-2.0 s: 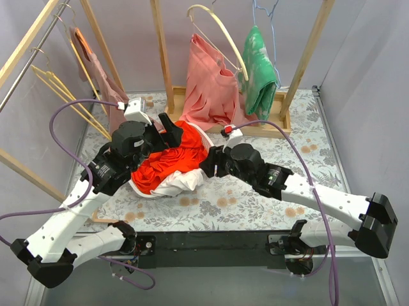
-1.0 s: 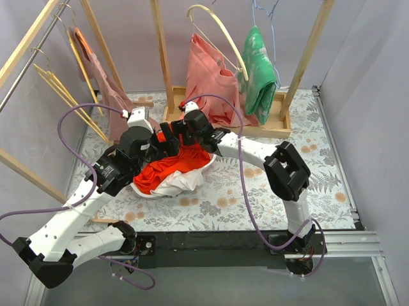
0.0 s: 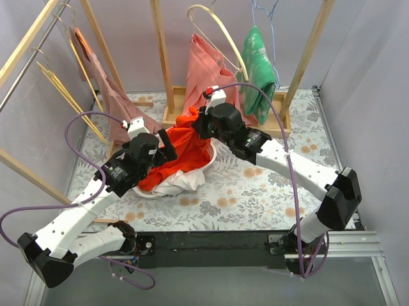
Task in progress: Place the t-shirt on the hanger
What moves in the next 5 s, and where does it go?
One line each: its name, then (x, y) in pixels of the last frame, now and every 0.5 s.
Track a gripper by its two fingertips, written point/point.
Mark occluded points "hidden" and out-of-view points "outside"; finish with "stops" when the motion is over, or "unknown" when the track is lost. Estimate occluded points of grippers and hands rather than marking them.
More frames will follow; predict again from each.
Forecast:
orange t-shirt: (180, 150) (209, 121) (257, 115) (254, 124) (270, 127) (252, 125) (248, 120) (252, 126) (254, 125) (253, 126) (229, 138)
white laundry basket: (173, 160) (173, 160) (173, 160) (183, 161) (228, 168) (233, 170) (233, 170) (236, 170) (270, 169) (296, 169) (293, 169)
white garment: (171, 173) (171, 173) (171, 173) (181, 174) (220, 178) (224, 178) (224, 178) (228, 178) (262, 178) (287, 178) (284, 177)
robot's left gripper: (149, 156)/(173, 147) (147, 158)/(168, 145) (156, 158)/(176, 146) (191, 157)/(212, 152) (240, 175)/(261, 178) (233, 159)/(256, 161) (169, 158)/(190, 150) (161, 172)/(181, 163) (190, 180)/(212, 176) (221, 180)/(243, 178) (180, 166)/(201, 158)
robot's right gripper: (194, 124)/(194, 124) (210, 88)/(210, 88) (257, 67)/(257, 67) (269, 79)/(269, 79) (281, 80)/(281, 80) (276, 80)/(276, 80) (268, 81)/(268, 81) (264, 85)/(264, 85) (265, 85)/(265, 85) (265, 86)/(265, 86) (242, 90)/(242, 90)

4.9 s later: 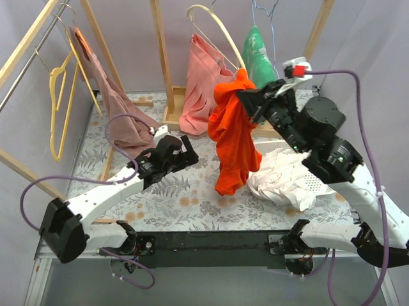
orange t-shirt: (234, 130) (213, 167) (210, 175) (210, 175) (208, 176) (202, 177) (197, 166) (195, 136) (194, 139) (198, 164) (199, 170)
robot's left gripper: (177, 165)/(198, 156) (163, 160)/(185, 152) (170, 166)/(191, 160) (189, 167)/(206, 166) (176, 176)/(177, 175) (166, 179)/(167, 178) (167, 154)/(168, 153) (138, 108)/(140, 107) (139, 87)/(141, 86) (167, 152)/(177, 151) (172, 173)/(178, 172)
robot's right gripper: (238, 91)/(238, 91) (231, 144)/(242, 142) (229, 167)/(238, 165) (229, 165)/(238, 163) (225, 168)/(234, 166) (209, 171)/(222, 167) (225, 148)/(225, 148) (264, 85)/(264, 85) (250, 66)/(250, 66) (211, 138)/(216, 136) (213, 180)/(222, 176)

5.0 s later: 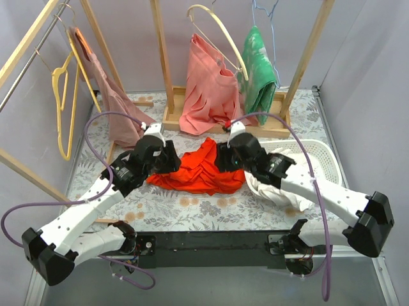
orange t-shirt: (199, 170) (199, 170) (199, 169) (191, 162) (187, 159) (187, 159) (186, 157) (190, 158) (195, 163) (196, 168) (197, 170)
robot's left gripper: (170, 162)/(180, 161) (175, 196)/(191, 194) (181, 178)/(187, 177) (177, 150)/(178, 150) (176, 140)/(180, 140) (166, 143)/(183, 141) (161, 154)/(178, 152) (168, 161)/(174, 161) (170, 160)/(177, 160) (183, 176)/(193, 177) (197, 171)/(204, 171)
robot's right gripper: (214, 163)/(224, 159) (210, 204)/(219, 200) (206, 195)/(216, 194) (206, 180)/(206, 180) (194, 175)/(197, 173) (194, 189)/(203, 187) (199, 183)/(201, 183) (187, 120)/(187, 120) (203, 140)/(203, 140) (212, 153)/(224, 150) (214, 162)/(226, 159)

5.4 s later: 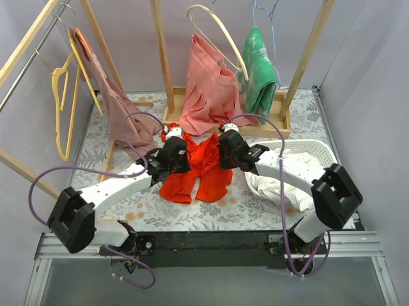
orange t-shirt: (197, 169) (197, 159) (196, 168) (193, 170) (191, 172) stops
robot's left gripper: (187, 164)/(188, 164) (144, 101)/(146, 101) (139, 111)/(140, 111) (157, 166)/(171, 165) (135, 115)/(160, 109) (108, 91)/(136, 83) (83, 83)/(112, 70) (82, 91)/(104, 80) (83, 91)/(98, 83) (82, 87)/(96, 79) (87, 89)/(94, 85)
robot's right gripper: (222, 162)/(222, 162) (236, 114)/(236, 114) (242, 100)/(242, 100) (230, 152)/(240, 151) (227, 156)/(237, 154) (220, 161)/(229, 159) (222, 163)/(229, 161) (222, 164)/(229, 162) (223, 168)/(229, 166) (221, 169)/(228, 167) (218, 167)/(224, 165)

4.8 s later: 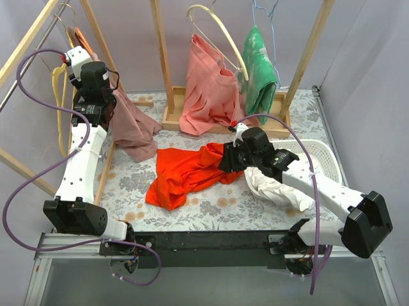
yellow hanger: (83, 71) (83, 67) (83, 67) (85, 63) (86, 65) (87, 70) (89, 76) (92, 79) (97, 65) (110, 62) (155, 60)
yellow hanger: (64, 102) (63, 101) (72, 97) (72, 97) (71, 99) (69, 100) (66, 103) (61, 104) (67, 102) (69, 103) (63, 102)
robot's left gripper: (86, 89)/(94, 85) (90, 86)/(92, 85) (92, 85)/(93, 84) (95, 83)/(97, 82) (97, 84)/(100, 83) (94, 98)/(96, 97) (105, 109)/(107, 108) (107, 112)/(110, 111) (116, 107)/(118, 106) (128, 100)/(130, 99) (155, 87)/(157, 87)

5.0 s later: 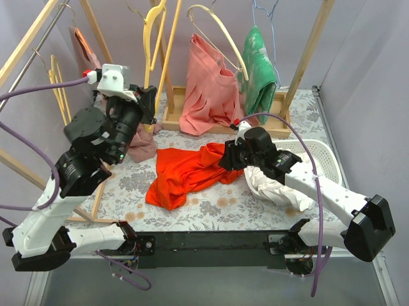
yellow hanger: (154, 59) (207, 105) (210, 145) (207, 167) (210, 173) (210, 173) (207, 173) (204, 173) (186, 163) (162, 163) (159, 167)
yellow hanger: (63, 102) (68, 99) (71, 100) (68, 100) (70, 99) (71, 98) (70, 97) (70, 97) (69, 96) (70, 96) (69, 100)
robot's left gripper: (154, 86)/(156, 87) (184, 128)/(186, 130) (183, 166)/(184, 167) (185, 182)/(186, 183) (189, 183)/(190, 185) (193, 180)/(194, 182) (195, 165)/(203, 173) (204, 158)/(208, 161) (188, 153)/(190, 154) (159, 156)/(161, 157) (157, 160)/(159, 161)
robot's right gripper: (219, 163)/(225, 161) (239, 152)/(247, 152) (252, 157)/(260, 157) (229, 147)/(239, 140) (215, 136)/(224, 128) (214, 128)/(214, 128) (209, 132)/(209, 132) (204, 134)/(204, 134) (205, 143)/(216, 135) (217, 164)/(224, 161) (213, 173)/(223, 170)

